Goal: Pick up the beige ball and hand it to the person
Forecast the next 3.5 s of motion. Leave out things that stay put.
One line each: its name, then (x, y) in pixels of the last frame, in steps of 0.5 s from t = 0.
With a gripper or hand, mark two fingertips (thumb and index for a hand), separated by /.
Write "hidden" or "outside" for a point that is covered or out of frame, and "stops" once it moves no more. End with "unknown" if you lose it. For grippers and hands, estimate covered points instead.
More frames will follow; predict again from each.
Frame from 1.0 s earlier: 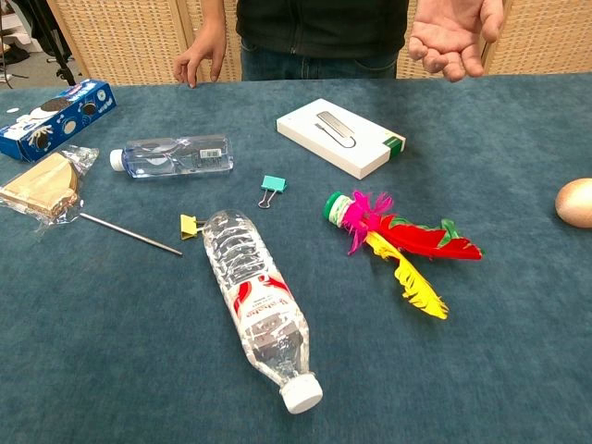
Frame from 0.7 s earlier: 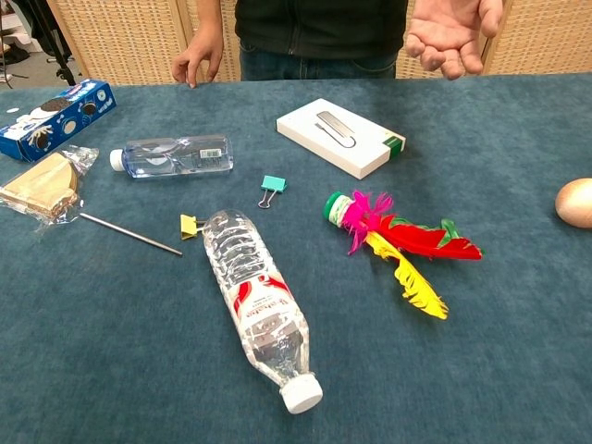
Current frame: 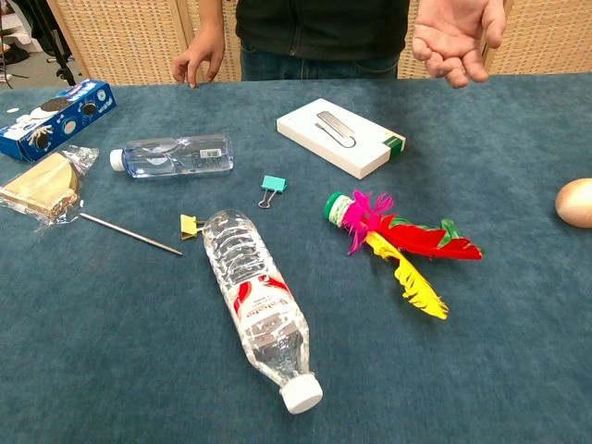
beige ball: (583, 203) (583, 203) (575, 156) (549, 70) (482, 42) (444, 59) stops
black robot gripper: outside (581, 183)/(590, 220) (579, 136)/(588, 180) (555, 45)/(559, 105) (496, 14)/(496, 75) (509, 0)/(507, 60) (581, 0)/(583, 55) outside
human hand on the right: (494, 44)/(481, 80) (481, 63)/(470, 97) (483, 70)/(472, 103) (485, 72)/(475, 102) (485, 71)/(473, 96) (481, 71)/(466, 93) stops

